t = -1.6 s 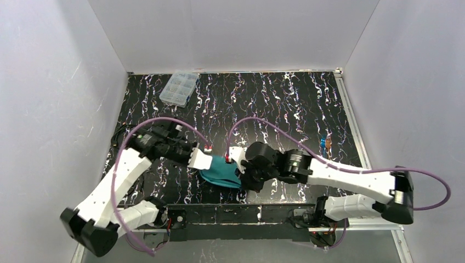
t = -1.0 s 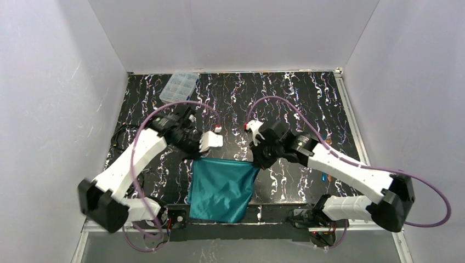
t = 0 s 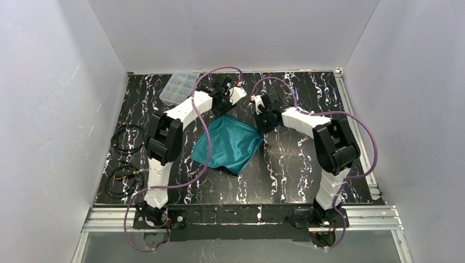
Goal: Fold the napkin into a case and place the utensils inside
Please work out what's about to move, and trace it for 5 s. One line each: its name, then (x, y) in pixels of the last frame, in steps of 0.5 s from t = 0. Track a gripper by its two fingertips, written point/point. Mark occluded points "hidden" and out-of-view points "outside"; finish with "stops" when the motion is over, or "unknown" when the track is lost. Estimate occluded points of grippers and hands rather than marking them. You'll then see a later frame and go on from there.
robot's left gripper: (217, 110)/(220, 115) (216, 105)/(225, 116) (214, 118)/(216, 122) (215, 118)/(216, 120) (216, 120)/(217, 121) (216, 120)/(218, 122) (216, 122)/(217, 123) (217, 120)/(217, 120) (219, 113)/(220, 114) (216, 118)/(218, 119) (216, 117)/(221, 120)
robot's right gripper: (259, 133)/(260, 132) (255, 121)/(265, 117) (258, 138)/(266, 138) (255, 134)/(262, 136) (256, 134)/(263, 136) (256, 134)/(263, 136) (257, 132)/(262, 133) (260, 131)/(260, 131) stops

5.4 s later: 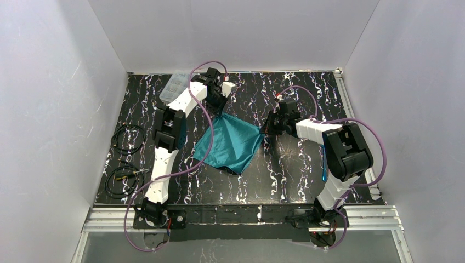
robot's left gripper: (220, 117)/(220, 117) (221, 116)/(221, 116) (222, 114)/(222, 114) (225, 109)/(225, 109) (225, 108)/(227, 109) (217, 114)/(228, 119) (213, 126)/(222, 133) (231, 155)/(235, 163) (243, 164)/(245, 168) (248, 167)/(249, 170) (254, 162)/(256, 168)
robot's right gripper: (261, 131)/(261, 131) (261, 130)/(261, 130) (263, 133)/(263, 133) (265, 134)/(265, 134) (266, 133)/(266, 133) (265, 132)/(268, 133) (266, 124)/(271, 125) (265, 131)/(269, 132) (267, 130)/(267, 130) (268, 129)/(268, 129) (266, 123)/(269, 123)

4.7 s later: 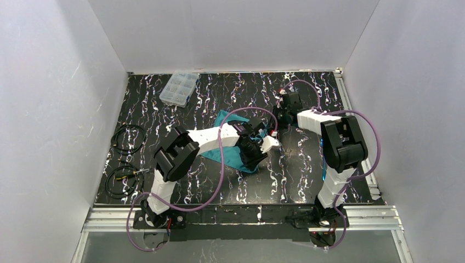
teal cloth napkin: (234, 141) (235, 141) (235, 141) (236, 140) (237, 140) (237, 139) (237, 139) (237, 138) (239, 136) stops
robot's left gripper: (252, 167)/(253, 170) (250, 151)/(255, 162) (211, 107)/(222, 122) (209, 144)/(210, 156) (210, 141)/(209, 155) (210, 140)/(208, 154) (208, 142)/(205, 156) (210, 142)/(206, 155) (210, 144)/(209, 148) (212, 140)/(208, 153) (213, 141)/(209, 153)
robot's right gripper: (268, 127)/(268, 127) (262, 118)/(276, 120) (260, 111)/(279, 107) (257, 156)/(267, 137) (257, 169)/(263, 149) (253, 177)/(255, 156) (250, 175)/(254, 158) (251, 170)/(255, 157) (254, 162)/(255, 159) stops

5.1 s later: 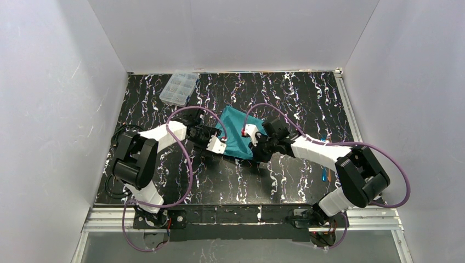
teal cloth napkin: (240, 134) (241, 133) (242, 131) (243, 131) (242, 131) (235, 141) (232, 146) (232, 144) stops
robot's left gripper: (214, 140)/(210, 151) (217, 139)/(213, 150) (225, 149)/(221, 161) (225, 144)/(225, 149) (219, 143)/(218, 145) (212, 160)/(212, 160) (212, 160)/(212, 160) (214, 153)/(214, 153) (215, 147)/(215, 148) (215, 143)/(215, 144) (215, 144)/(215, 144)
robot's right gripper: (253, 159)/(254, 159) (255, 157)/(255, 157) (254, 154)/(255, 154) (256, 154)/(256, 153) (257, 152)/(257, 152) (254, 159)/(255, 158) (252, 161)/(252, 161) (253, 157)/(254, 157) (253, 154)/(254, 154) (251, 148)/(256, 148) (252, 141)/(263, 138)

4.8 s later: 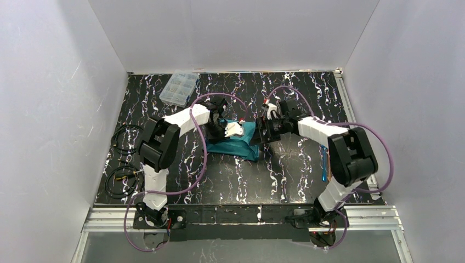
robot's left gripper: (215, 144)/(215, 144) (214, 143)/(214, 143) (214, 143)/(214, 143) (214, 143)/(214, 143) (214, 143)/(214, 143) (214, 143)/(214, 143) (214, 144)/(214, 144) (213, 139)/(213, 151) (210, 127)/(215, 144) (211, 133)/(216, 150) (211, 131)/(217, 147)
robot's right gripper: (249, 143)/(261, 142) (255, 149)/(263, 147) (250, 152)/(255, 151) (251, 148)/(252, 147) (251, 144)/(252, 144) (254, 142)/(255, 142) (253, 141)/(253, 141) (257, 141)/(258, 141) (257, 141)/(258, 141) (256, 141)/(261, 141) (254, 120)/(262, 119)

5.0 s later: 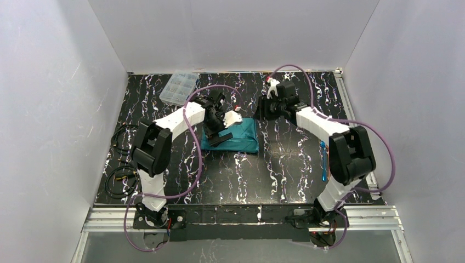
teal cloth napkin: (230, 136) (230, 136) (230, 136) (230, 136) (230, 136) (230, 136) (234, 142) (239, 148) (247, 155) stops
robot's left gripper: (211, 130)/(217, 147) (204, 138)/(210, 155) (204, 129)/(210, 147) (203, 128)/(209, 145) (204, 133)/(210, 150) (198, 138)/(204, 155) (198, 131)/(204, 147) (206, 128)/(211, 145) (225, 126)/(228, 143) (231, 116)/(236, 134) (212, 101)/(223, 117)
robot's right gripper: (253, 117)/(261, 116) (247, 116)/(254, 114) (251, 121)/(257, 120) (257, 128)/(263, 127) (245, 113)/(251, 112) (243, 119)/(248, 117) (252, 132)/(257, 131) (263, 150)/(268, 149) (259, 168)/(264, 167) (265, 161)/(274, 161) (265, 134)/(284, 137)

